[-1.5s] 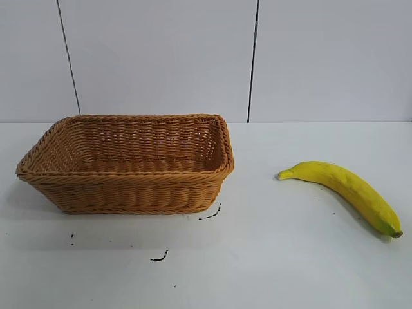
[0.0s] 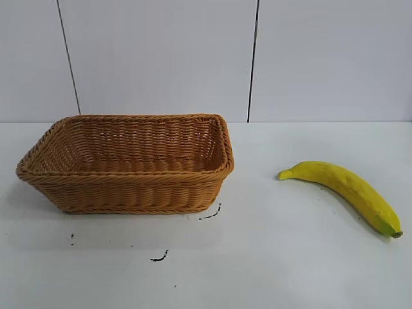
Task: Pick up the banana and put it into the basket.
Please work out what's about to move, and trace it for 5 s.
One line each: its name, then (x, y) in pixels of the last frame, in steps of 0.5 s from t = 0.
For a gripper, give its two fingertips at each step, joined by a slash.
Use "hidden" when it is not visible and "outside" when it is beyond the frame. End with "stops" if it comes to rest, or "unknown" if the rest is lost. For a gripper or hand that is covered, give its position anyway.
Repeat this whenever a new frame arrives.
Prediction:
yellow banana: (348, 189) (348, 189) (348, 189) (348, 189) (347, 189) (344, 188) (348, 160) (350, 94) (312, 49) (230, 28) (148, 71)
black robot gripper: outside outside outside (332, 140)/(386, 134) (326, 189)/(373, 180) (333, 192)/(364, 184) (342, 166)/(368, 158) (344, 101)/(373, 92) (305, 57)/(334, 46) (222, 36)/(250, 23) (144, 79)/(163, 67)

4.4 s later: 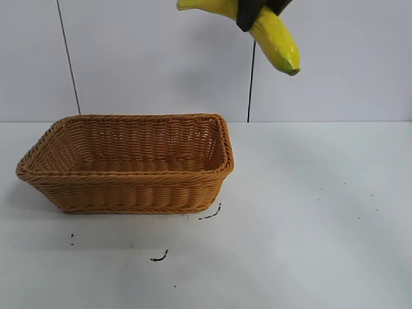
yellow banana: (252, 23) (156, 57) (123, 118) (130, 133) (138, 158) (148, 165) stops
black robot gripper: (243, 31)/(273, 17) (152, 65)/(173, 52) (122, 126)/(133, 115) (129, 138)/(141, 123) (124, 147)/(154, 122) (126, 90)/(181, 72) (213, 62)/(267, 59) (312, 63)/(370, 66) (343, 63)/(407, 67) outside outside

